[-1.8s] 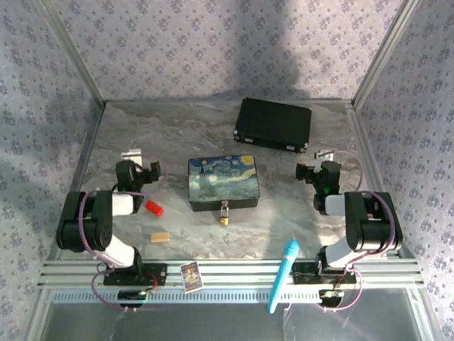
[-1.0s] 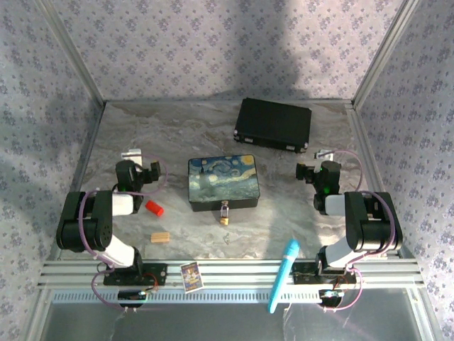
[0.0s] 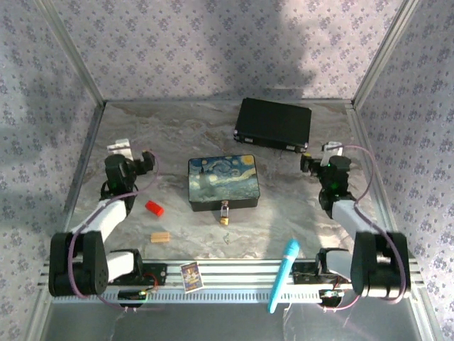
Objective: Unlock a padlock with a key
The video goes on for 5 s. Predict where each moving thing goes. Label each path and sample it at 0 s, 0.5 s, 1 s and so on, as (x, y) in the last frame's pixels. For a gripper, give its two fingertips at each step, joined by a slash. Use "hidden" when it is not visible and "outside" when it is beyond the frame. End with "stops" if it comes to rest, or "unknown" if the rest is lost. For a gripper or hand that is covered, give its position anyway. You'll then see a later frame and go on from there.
small silver key: (226, 239) (226, 239) hidden hidden hidden hidden (221, 223) (216, 219) (211, 215) stops
robot's left gripper: (113, 159)/(138, 152) (142, 173)/(161, 162) (176, 204)/(194, 198) (181, 210)/(199, 204) (180, 208)/(198, 201) (184, 209)/(200, 201) (196, 209)/(206, 199) (204, 204)/(207, 200) (203, 206)/(204, 205) (200, 209)/(204, 204) (200, 207)/(204, 199)
robot's right gripper: (309, 152)/(335, 154) (279, 171)/(299, 172) (233, 231)/(247, 226) (218, 239)/(228, 235) (225, 238)/(228, 237) (233, 236)/(234, 236) (229, 228)/(229, 228) (212, 222)/(212, 222) (211, 221)/(211, 221) (210, 219)/(210, 219) (207, 218)/(208, 218)

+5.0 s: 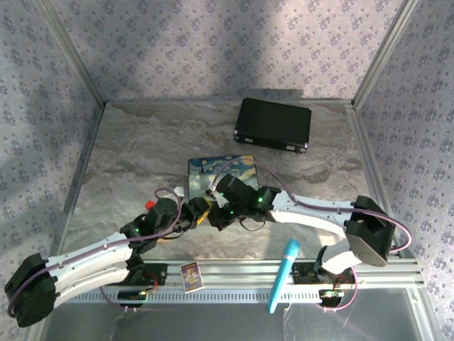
small silver key: (210, 212) (210, 213) (210, 208) (211, 197) (219, 196) (232, 202) (245, 208) (251, 214) (245, 219) (239, 219) (238, 217)
robot's left gripper: (200, 207)/(204, 199) (203, 207)/(203, 207) (202, 203)/(202, 203) (206, 184)/(206, 184) (205, 183)/(205, 183) (193, 194)/(202, 184) (204, 209)/(218, 208) (214, 210)/(224, 211) (223, 210)/(224, 210) (220, 203)/(221, 203) (219, 203)/(220, 202)
robot's right gripper: (208, 218)/(208, 218) (209, 216)/(209, 215) (209, 217)/(219, 212) (210, 195)/(215, 193) (213, 192)/(214, 192) (225, 194)/(226, 194) (248, 208)/(249, 208) (253, 214)/(253, 214) (248, 217)/(248, 217) (239, 220)/(239, 220) (240, 216)/(240, 216)

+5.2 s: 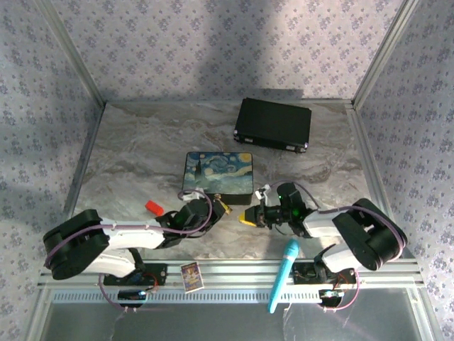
small silver key: (238, 217) (236, 214) (233, 212) (233, 208) (235, 206) (237, 207) (238, 211) (239, 215) (237, 218) (235, 219) (232, 220)
robot's right gripper: (239, 217)/(239, 217) (235, 215)/(235, 215) (235, 212)/(235, 212) (235, 208)/(235, 208) (238, 206)/(238, 206) (240, 205)/(240, 205) (239, 204)/(239, 204) (238, 207)/(244, 210) (238, 221)/(248, 214) (232, 218)/(237, 211) (229, 218)/(231, 215)

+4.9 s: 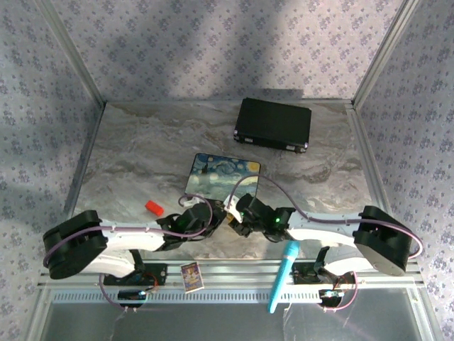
Starry Night tin box: (223, 183) (222, 183) (220, 183) (218, 183) (215, 184) (212, 184) (210, 181) (208, 179) stops
brass padlock: (226, 212) (224, 212) (223, 212) (223, 211) (221, 213) (217, 215) (214, 213) (215, 208) (215, 205) hidden hidden
small silver key: (233, 220) (231, 219) (231, 219) (231, 217) (230, 220) (225, 222) (221, 220) (222, 213) (223, 209) hidden hidden
robot's left gripper: (220, 209)/(220, 209) (218, 209)/(218, 209) (218, 209)/(218, 209) (219, 209)/(219, 209) (217, 210)/(217, 210) (210, 212)/(210, 212) (205, 209)/(205, 209) (203, 208)/(208, 206) (204, 206)/(210, 204) (207, 202)/(216, 199) (211, 200)/(214, 199)
robot's right gripper: (230, 219)/(232, 214) (230, 216)/(230, 216) (232, 215)/(232, 215) (234, 213)/(235, 212) (238, 215)/(245, 210) (245, 196)/(262, 193) (234, 184)/(251, 182) (232, 182)/(249, 180) stops

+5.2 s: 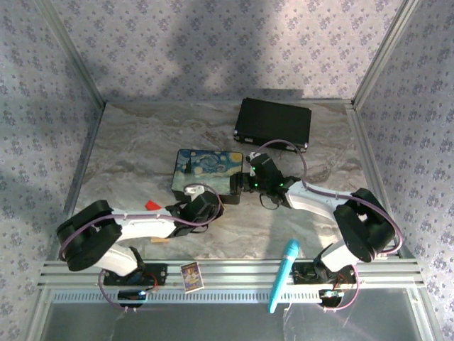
Starry Night tin box: (207, 176) (208, 176) (210, 177) (209, 176) (209, 173) (209, 171) (213, 171) (218, 171) (219, 170) stops
brass padlock: hidden (214, 205) (214, 206) (211, 204) (209, 202) (209, 201) (217, 201) (224, 202) (225, 202) (226, 201) (228, 198)
robot's left gripper: (211, 203)/(213, 202) (206, 213)/(206, 213) (179, 193)/(188, 188) (170, 195)/(179, 190) (170, 191)/(179, 187) (170, 187)/(179, 183) (177, 168)/(189, 171) (206, 173)/(213, 183) (210, 176)/(215, 186) (211, 177)/(215, 185) (215, 175)/(219, 182)
robot's right gripper: (232, 179)/(248, 177) (232, 179)/(248, 178) (238, 181)/(258, 174) (214, 209)/(225, 202) (210, 203)/(218, 199) (210, 198)/(212, 197) (214, 199)/(214, 199) (227, 198)/(227, 198) (227, 197)/(227, 197) (227, 194)/(227, 194) (231, 188)/(231, 188)

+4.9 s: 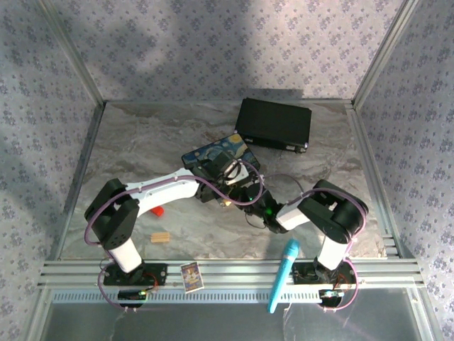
brass padlock: (227, 200) (233, 190) (233, 190) (234, 188) (235, 188) (237, 188) (238, 187) (238, 187) (239, 186) hidden (230, 188)
robot's right gripper: (230, 189)/(230, 190) (237, 181)/(237, 181) (237, 181)/(237, 181) (241, 183)/(241, 183) (238, 181)/(238, 181) (243, 181)/(243, 182) (246, 181)/(246, 181) (245, 178)/(245, 179) (254, 175)/(254, 175) (263, 176)/(263, 177) (244, 177)/(252, 181)

